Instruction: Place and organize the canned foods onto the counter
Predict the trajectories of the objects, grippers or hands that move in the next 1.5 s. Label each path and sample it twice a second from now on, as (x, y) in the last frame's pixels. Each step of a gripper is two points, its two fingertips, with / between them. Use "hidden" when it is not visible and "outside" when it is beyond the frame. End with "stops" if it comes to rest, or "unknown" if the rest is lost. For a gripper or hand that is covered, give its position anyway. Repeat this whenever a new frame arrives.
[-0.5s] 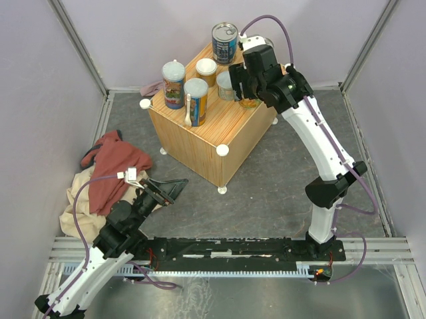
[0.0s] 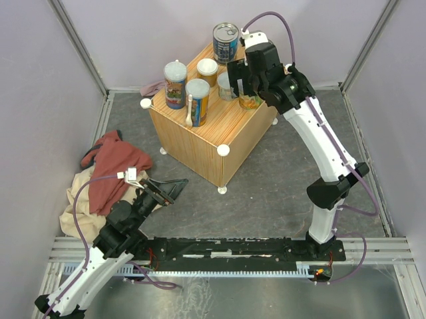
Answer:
robot's left gripper: (178, 180)/(186, 179) (178, 180)/(186, 179) (170, 175)/(179, 173) (158, 178)/(173, 171)
robot's right gripper: (235, 86)/(262, 80) (236, 84)/(263, 78) (264, 89)/(295, 86) (294, 141)/(322, 148)

